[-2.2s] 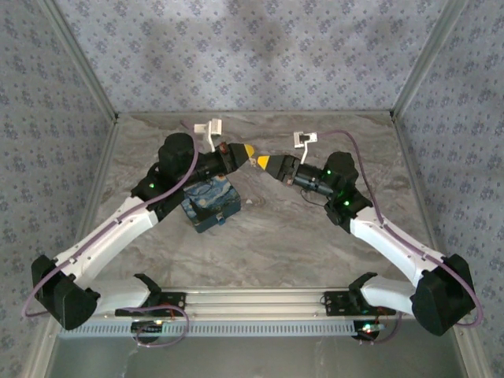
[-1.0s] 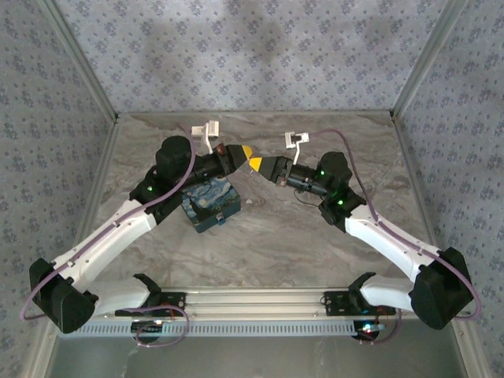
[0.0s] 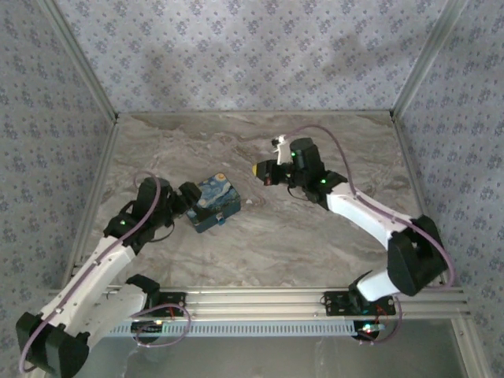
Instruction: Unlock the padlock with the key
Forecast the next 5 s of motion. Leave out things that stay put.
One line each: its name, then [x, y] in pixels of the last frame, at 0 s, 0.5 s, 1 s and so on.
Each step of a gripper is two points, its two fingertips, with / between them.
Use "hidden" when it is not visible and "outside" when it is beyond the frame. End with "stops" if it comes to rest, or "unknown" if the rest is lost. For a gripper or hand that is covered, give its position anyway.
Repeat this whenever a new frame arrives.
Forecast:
blue Starry Night box: [210, 203] [217, 200] [223, 198] [228, 195] [229, 195] [230, 195] [232, 193] [235, 190] [237, 188] [235, 187] [233, 185]
robot's left gripper: [179, 208]/[197, 191] [179, 214]/[196, 197] [191, 201]/[209, 187] [205, 190]/[223, 178] [196, 201]/[215, 191] [213, 215]/[233, 213] [227, 213]/[247, 218] [228, 211]/[248, 220] [244, 212]/[257, 221] [244, 209]/[259, 216] [240, 207]/[254, 209]
robot's right gripper: [255, 168]/[255, 168] [246, 178]/[247, 178] [246, 189]/[246, 189] [266, 194]/[266, 193] [257, 159]/[257, 159] [248, 165]/[249, 165] [244, 166]/[244, 166] [244, 164]/[245, 164] [244, 162]/[244, 162] stops

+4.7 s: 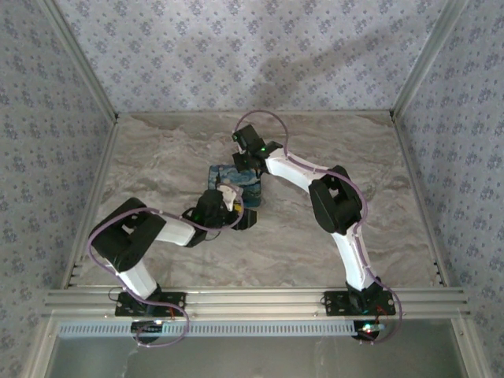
robot's left gripper: [242, 208]/[257, 212] [235, 207]/[249, 207] [225, 205]/[239, 204] [232, 207]/[240, 206] [235, 207]/[243, 207] [239, 208]/[247, 209] [235, 208]/[245, 208] [239, 210]/[248, 211] [238, 211]/[249, 212] [245, 212]/[254, 211] [239, 210]/[249, 208]

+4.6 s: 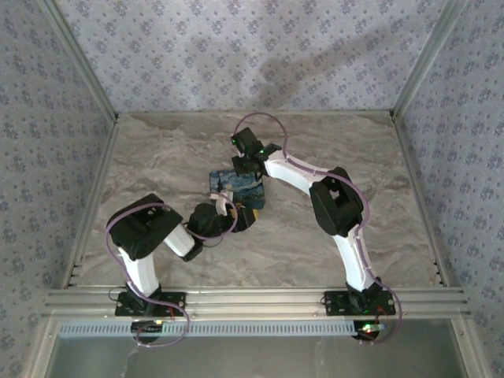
blue Starry Night box: [237, 190] [235, 192] [233, 194] [232, 195] [233, 196] [237, 192] [243, 183] [246, 179] [248, 177] stops
small silver key: hidden hidden hidden hidden hidden hidden [267, 188] [260, 200] [257, 205] [255, 203] [253, 200]
robot's left gripper: [245, 211]/[256, 211] [240, 210]/[248, 209] [239, 214]/[242, 213] [233, 216]/[233, 216] [233, 216]/[233, 216] [242, 213]/[242, 213] [250, 201]/[250, 201] [251, 198]/[251, 197] [251, 195]/[252, 195] stops
robot's right gripper: [243, 164]/[243, 164] [243, 165]/[243, 165] [243, 168]/[243, 168] [245, 170]/[246, 170] [256, 165]/[256, 165] [265, 172]/[265, 171] [274, 200]/[274, 200] [267, 207]/[267, 208] [262, 208]/[262, 208] [259, 204]/[259, 204] [257, 202]/[257, 202]

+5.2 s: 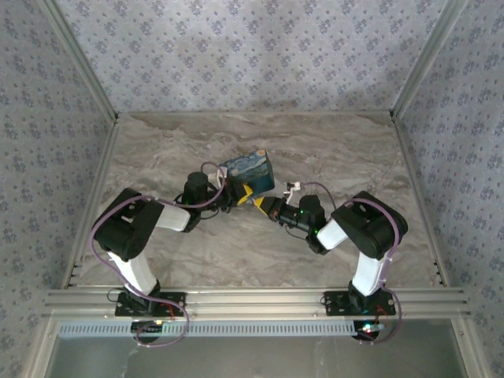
blue Starry Night box: [247, 174] [246, 172] [244, 170] [245, 170] [246, 170] [246, 170] [247, 171] [246, 171] [245, 170] [243, 170] [239, 169]
small silver key: [252, 199] [252, 198] [251, 196] [252, 195] [251, 195] [253, 197] [254, 198] [253, 197] [250, 196] [247, 194] [244, 192]
small metal padlock: [250, 195] [248, 193] [247, 191] [247, 191] [248, 191] [248, 191] [249, 191] [248, 191] [247, 191] [245, 190] [241, 189]
robot's left gripper: [251, 192]/[251, 192] [249, 188]/[249, 188] [249, 187]/[249, 187] [249, 187]/[249, 187] [250, 188]/[250, 187] [249, 188]/[249, 188] [249, 188]/[249, 188] [249, 188]/[249, 188] [248, 188]/[248, 188] [247, 188]/[247, 187] [243, 186]/[243, 185]
robot's right gripper: [256, 201]/[256, 201] [254, 198]/[254, 198] [255, 196]/[255, 196] [255, 196]/[255, 197] [256, 197]/[256, 197] [256, 197]/[256, 198] [258, 198]/[258, 199] [255, 198]/[255, 198] [253, 197]/[253, 197] [252, 196]/[252, 196] [248, 194]/[248, 194]

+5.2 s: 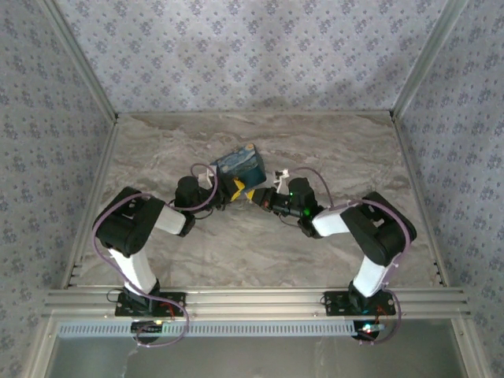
small silver key: [244, 193] [243, 192] [250, 203] [259, 203] [260, 192] [253, 197] [248, 194] stops
robot's right gripper: [249, 195]/[249, 195] [247, 193]/[247, 193] [252, 200]/[253, 200] [263, 210]/[263, 210] [268, 190]/[268, 190] [258, 200]/[258, 200] [251, 196]/[252, 196] [251, 193]/[251, 193] [249, 193]/[250, 193] [251, 196]/[251, 196] [249, 192]/[249, 192]

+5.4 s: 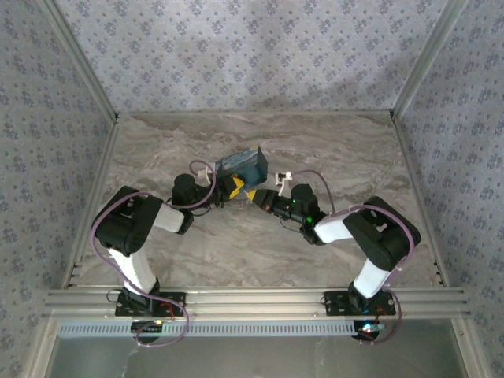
blue Starry Night box: [241, 169] [241, 169] [241, 167] [240, 167] [239, 166] [237, 165] [235, 165] [235, 164] [234, 164] [231, 163] [228, 163]
small silver key: [246, 191] [245, 189] [245, 191] [245, 192] [243, 190] [242, 190] [241, 188] [240, 187] stops
robot's right gripper: [250, 194]/[250, 194] [249, 191]/[249, 191] [250, 193]/[250, 193] [250, 195]/[250, 195] [248, 193]/[248, 193] [247, 189]/[247, 189] [245, 190]/[245, 191] [245, 189]/[246, 189] [244, 185]/[244, 185] [240, 184]/[240, 184] [239, 185]/[239, 185]

